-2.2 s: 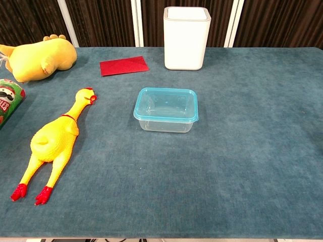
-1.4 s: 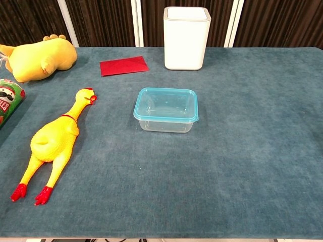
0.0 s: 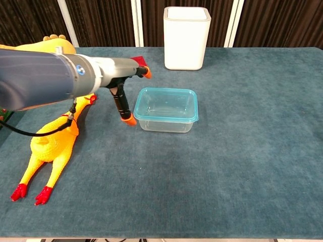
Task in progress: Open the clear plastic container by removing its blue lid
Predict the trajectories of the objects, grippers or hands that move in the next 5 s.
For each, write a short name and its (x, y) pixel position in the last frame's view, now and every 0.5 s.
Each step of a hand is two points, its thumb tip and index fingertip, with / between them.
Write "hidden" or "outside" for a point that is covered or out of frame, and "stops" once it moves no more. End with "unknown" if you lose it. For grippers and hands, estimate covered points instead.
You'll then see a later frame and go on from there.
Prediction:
blue lid: (166, 104) (166, 104) (169, 103) (179, 99) (192, 102) (201, 110) (205, 121) (208, 127) (210, 128) stops
clear plastic container: (166, 111) (166, 111) (169, 109) (179, 106) (192, 109) (200, 117) (204, 127) (207, 133) (209, 134) stops
left robot hand: (134, 124)/(150, 77) (151, 124)/(161, 80) (160, 127)/(168, 85) (175, 122)/(182, 81) (184, 125)/(201, 82) (189, 133)/(211, 89) (193, 144)/(215, 101) (198, 151)/(217, 107) (202, 152)/(219, 107) stops
right robot hand: outside outside outside outside outside (320, 143)/(306, 72) (302, 149)/(288, 79) (283, 158)/(271, 91) (263, 163)/(254, 98) (244, 160)/(240, 96) (235, 156)/(235, 93)

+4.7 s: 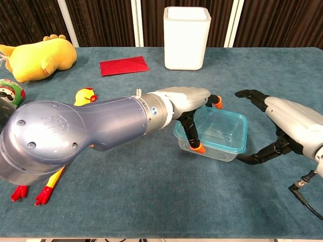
blue lid: (211, 128) (212, 128) (212, 128) (211, 127) (209, 126) (210, 127) (213, 129) (214, 128) (215, 126) (216, 125) (217, 123)
right robot hand: (238, 157)/(236, 94) (234, 155)/(235, 92) (235, 153)/(236, 91) (239, 157)/(240, 94) (241, 158)/(241, 96) (238, 156)/(240, 94) (236, 155)/(239, 93) (236, 152)/(240, 90) (238, 148)/(241, 85) (238, 145)/(240, 81) (235, 142)/(239, 77)

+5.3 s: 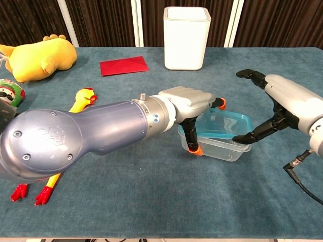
blue lid: (217, 123) (222, 117) (222, 117) (223, 116) (227, 111) (231, 106) (235, 100) (240, 99) (243, 99) (248, 90) (275, 64)
left robot hand: (201, 154)/(223, 109) (204, 153)/(227, 101) (202, 154)/(227, 102) (200, 155)/(227, 104) (200, 155)/(227, 104) (200, 154)/(228, 103) (201, 150)/(228, 98) (200, 141)/(227, 88) (200, 127)/(227, 75) (187, 107)/(212, 53) (158, 83)/(181, 27)
right robot hand: (233, 139)/(237, 75) (236, 136)/(236, 79) (233, 135)/(233, 86) (233, 131)/(233, 90) (236, 120)/(234, 96) (238, 109)/(235, 101) (241, 101)/(238, 96) (245, 93)/(243, 89) (249, 88)/(247, 85) (255, 76)/(253, 74) (286, 50)/(284, 47)

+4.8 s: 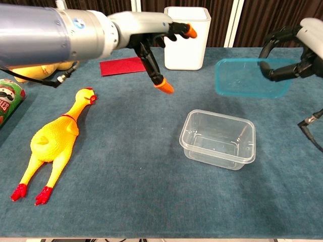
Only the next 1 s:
blue lid: (255, 78) (305, 44) (319, 81)
left robot hand: (172, 92)/(195, 37) (136, 71)/(160, 12) (71, 83)/(101, 15)
right robot hand: (262, 63)/(260, 60) (322, 29)/(320, 26) outside

